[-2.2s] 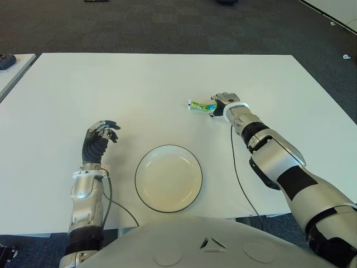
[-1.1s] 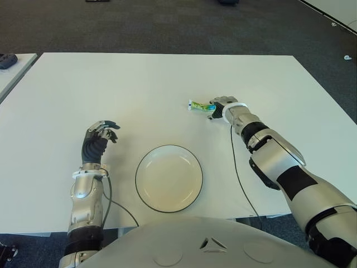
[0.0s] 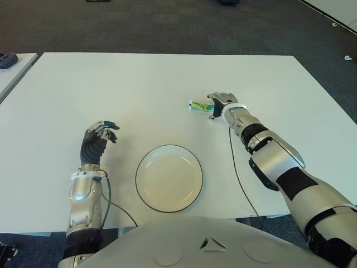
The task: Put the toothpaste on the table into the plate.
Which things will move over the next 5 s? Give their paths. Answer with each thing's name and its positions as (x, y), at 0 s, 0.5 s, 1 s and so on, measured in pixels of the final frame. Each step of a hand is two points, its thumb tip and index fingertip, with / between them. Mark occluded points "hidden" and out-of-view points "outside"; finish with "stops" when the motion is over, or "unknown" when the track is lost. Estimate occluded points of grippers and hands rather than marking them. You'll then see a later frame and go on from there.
green and white toothpaste tube: (207, 107) (209, 109) (208, 111) (204, 115) stops
left robot hand: (109, 135)/(119, 128) (109, 134)/(119, 128) (108, 134)/(119, 127) (108, 134)/(119, 127) (108, 133)/(118, 127) (108, 133)/(118, 126) (110, 132)/(120, 125) (112, 129)/(122, 122) (113, 124)/(124, 118) (114, 117)/(124, 112) (114, 114)/(124, 109)
right robot hand: (211, 118)/(208, 97) (211, 112)/(209, 100) (211, 107)/(210, 103) (210, 106)/(209, 103) (210, 104)/(209, 102) (208, 106)/(208, 99) (201, 110)/(209, 96) (198, 112)/(211, 100) (199, 113)/(214, 100) (198, 113)/(215, 101) (196, 118)/(211, 104)

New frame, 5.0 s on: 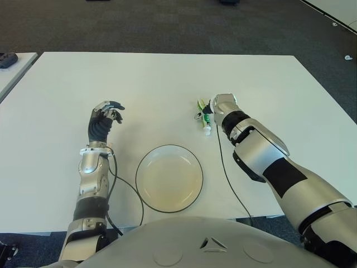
green and white toothpaste tube: (204, 117) (203, 117) (203, 116) (204, 116) (207, 114) (209, 113) (209, 108) (206, 95) (204, 82) (197, 79) (180, 106)
right robot hand: (196, 118)/(211, 104) (193, 122)/(207, 106) (191, 123)/(203, 107) (200, 117)/(203, 105) (203, 113)/(204, 104) (204, 109)/(204, 103) (204, 104)/(204, 98) (203, 90)/(203, 83) (201, 75)/(202, 68) (194, 74)/(196, 66) (177, 105)/(172, 94)

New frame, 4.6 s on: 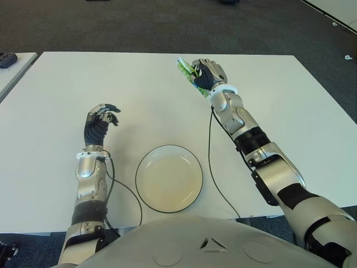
green and white toothpaste tube: (195, 80) (176, 113) (176, 137) (176, 149) (177, 154) (176, 162) stops
left robot hand: (110, 117)/(120, 111) (111, 117)/(122, 111) (112, 117)/(122, 111) (112, 118)/(122, 112) (112, 118)/(122, 112) (112, 118)/(122, 113) (112, 118)/(122, 112) (112, 117)/(122, 113) (113, 116)/(123, 111) (118, 116)/(128, 112) (120, 114)/(130, 110)
right robot hand: (192, 75)/(194, 66) (173, 112)/(167, 100) (173, 139)/(163, 128) (175, 151)/(164, 141) (175, 158)/(161, 145) (174, 171)/(149, 142) (171, 170)/(147, 143) (160, 129)/(136, 87) (158, 80)/(156, 24) (195, 63)/(198, 44) (215, 76)/(211, 68)

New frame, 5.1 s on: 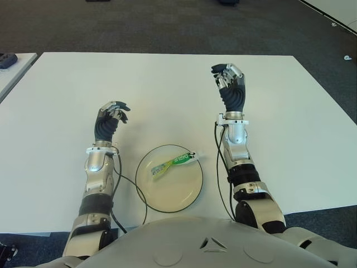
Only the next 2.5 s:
left robot hand: (120, 114)/(130, 110) (120, 115)/(130, 111) (120, 116)/(129, 113) (120, 118)/(129, 115) (119, 121)/(129, 117) (119, 123)/(129, 120)
right robot hand: (217, 79)/(211, 71) (213, 93)/(207, 86) (209, 110)/(204, 105) (208, 117)/(203, 113) (209, 123)/(204, 119) (210, 128)/(205, 124)

